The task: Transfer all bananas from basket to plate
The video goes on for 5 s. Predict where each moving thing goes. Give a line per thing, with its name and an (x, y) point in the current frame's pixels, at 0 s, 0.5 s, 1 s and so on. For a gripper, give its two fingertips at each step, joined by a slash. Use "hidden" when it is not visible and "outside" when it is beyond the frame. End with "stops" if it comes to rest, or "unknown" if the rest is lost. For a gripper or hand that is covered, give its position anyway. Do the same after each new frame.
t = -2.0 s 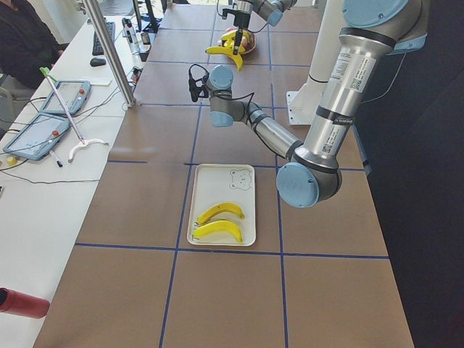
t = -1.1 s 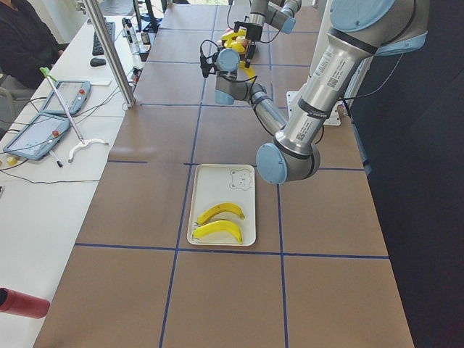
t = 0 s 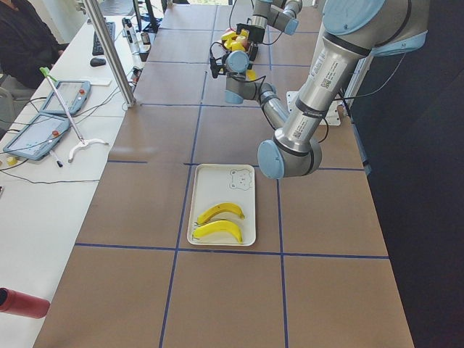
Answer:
yellow banana: (241, 72) (231, 100) (220, 128) (212, 154) (213, 167) (214, 181) (215, 192) stops
robot's left gripper: (229, 72)/(228, 65) (225, 74)/(224, 67) (206, 109)/(204, 102) (203, 160)/(201, 154) (204, 186)/(201, 181) (202, 195)/(200, 188) (202, 184)/(196, 166) (201, 167)/(194, 148) (201, 151)/(196, 131) (204, 149)/(199, 130) (206, 149)/(202, 131)
robot's right gripper: (249, 71)/(248, 71) (251, 66)/(249, 67) (245, 59)/(245, 60) (238, 55)/(239, 53) (236, 54)/(238, 51) (234, 53)/(236, 50) (233, 50)/(235, 45) (234, 30)/(233, 25) (239, 22)/(237, 16) (241, 28)/(240, 22) (244, 35)/(243, 29)

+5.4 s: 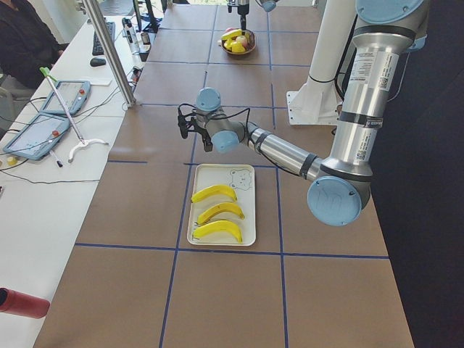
yellow banana: (235, 34) (234, 25) (232, 16) (228, 25) (222, 40) (222, 51) (226, 58) (229, 62) stops
robot's left gripper: (207, 149)/(202, 131) (207, 149)/(203, 130) (207, 146)/(203, 128) (207, 142)/(203, 123) (209, 115)/(204, 96) (218, 85)/(213, 65) (222, 74)/(219, 55) (226, 71)/(223, 52) (228, 71)/(226, 53) (227, 67)/(226, 60) (227, 67)/(226, 60)
robot's right gripper: (244, 36)/(243, 31) (243, 34)/(242, 31) (242, 20)/(241, 18) (233, 17)/(233, 17) (226, 37)/(226, 37) (234, 54)/(234, 56) (239, 62)/(239, 63) (241, 64)/(241, 65) (241, 64)/(241, 66) (242, 64)/(241, 66) (243, 60)/(242, 64)

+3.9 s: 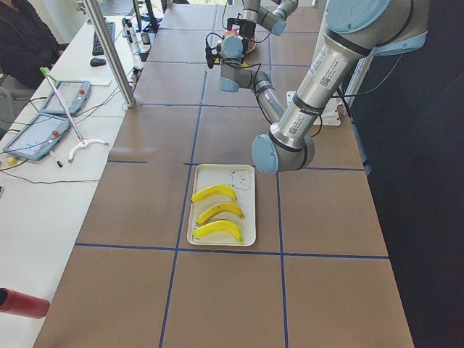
yellow banana: (231, 63) (230, 64) (229, 64) (228, 64) (221, 107) (217, 145) (220, 162) (222, 171) (223, 178) stops
robot's left gripper: (228, 71)/(226, 53) (227, 68)/(226, 59) (227, 67)/(226, 60) (219, 77)/(218, 71) (209, 114)/(207, 108) (214, 152)/(212, 146) (217, 170)/(214, 165) (219, 174)/(215, 161) (208, 168)/(207, 152) (180, 188)/(185, 170) (173, 212)/(179, 189)
robot's right gripper: (241, 64)/(241, 66) (242, 64)/(241, 66) (243, 61)/(242, 65) (240, 56)/(240, 60) (230, 48)/(230, 48) (227, 40)/(225, 34) (224, 31)/(222, 25) (222, 29)/(220, 22) (217, 24)/(218, 17) (217, 14)/(218, 7) (224, 2)/outside

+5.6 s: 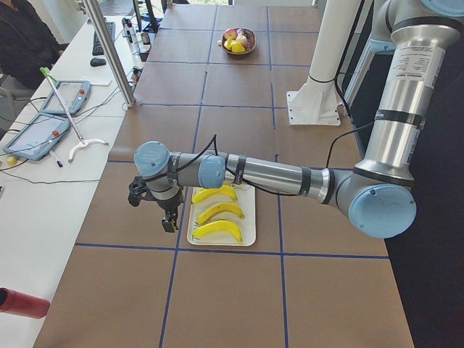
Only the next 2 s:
robot's left gripper: (178, 229)/(183, 204) (182, 236)/(186, 210) (185, 246)/(190, 219) (186, 251)/(191, 224) (186, 252)/(191, 225)

